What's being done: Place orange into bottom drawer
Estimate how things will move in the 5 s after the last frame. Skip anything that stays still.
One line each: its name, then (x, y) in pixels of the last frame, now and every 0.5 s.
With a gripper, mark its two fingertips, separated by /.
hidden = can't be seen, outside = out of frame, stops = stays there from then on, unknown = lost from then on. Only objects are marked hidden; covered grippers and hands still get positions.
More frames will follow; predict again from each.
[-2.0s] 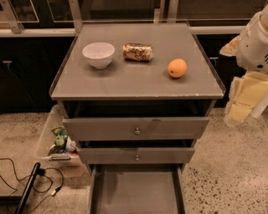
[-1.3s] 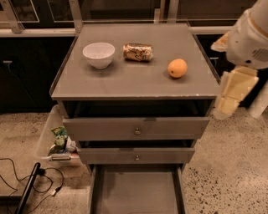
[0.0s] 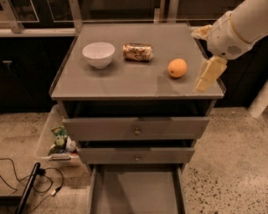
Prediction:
orange: (177, 68) (177, 68) (177, 68) (177, 68) (177, 68) (177, 68) (177, 68) (178, 67) (179, 65) (180, 65) (183, 67)
robot gripper: (197, 91)/(192, 34) (194, 94)/(195, 41) (191, 92)/(197, 46) (185, 87)/(194, 45) (180, 85)/(191, 47) (178, 84)/(188, 50) (175, 79)/(181, 59) (175, 77)/(181, 59) (176, 74)/(181, 59) (177, 75)/(182, 58) (181, 78)/(186, 59)

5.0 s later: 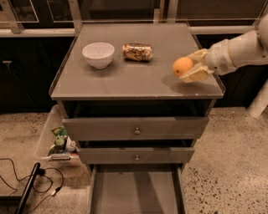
orange: (183, 67) (191, 81) (200, 100) (196, 112) (192, 123) (185, 138) (172, 163) (167, 173) (165, 178) (165, 180) (165, 182)
robot gripper: (181, 78)/(186, 59) (189, 93)/(194, 70) (196, 114)/(203, 88) (192, 124)/(198, 100) (188, 135)/(194, 112) (181, 150)/(187, 128) (168, 173)/(175, 153) (163, 183)/(170, 165) (162, 188)/(169, 170) (162, 190)/(168, 172) (163, 192)/(168, 174)

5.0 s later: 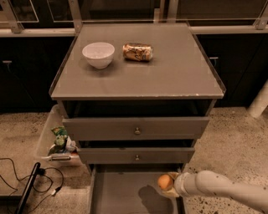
orange: (165, 182) (166, 182) (167, 182) (164, 182) (158, 183) (154, 184) (149, 188) (148, 190) (148, 192) (147, 194) (147, 196)
robot gripper: (163, 192)/(168, 174) (164, 191)/(169, 174) (165, 191)/(169, 174) (162, 191)/(167, 174) (157, 191)/(161, 176) (152, 192)/(156, 177) (149, 196)/(151, 181) (148, 198)/(151, 182) (148, 201)/(151, 182) (149, 204)/(151, 180) (149, 208)/(152, 179)

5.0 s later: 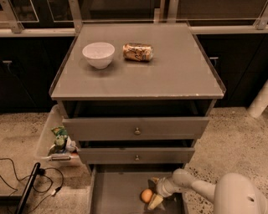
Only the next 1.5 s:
robot gripper: (149, 208)/(152, 179) (152, 209)/(156, 177) (161, 211)/(165, 175) (170, 212)/(173, 174)

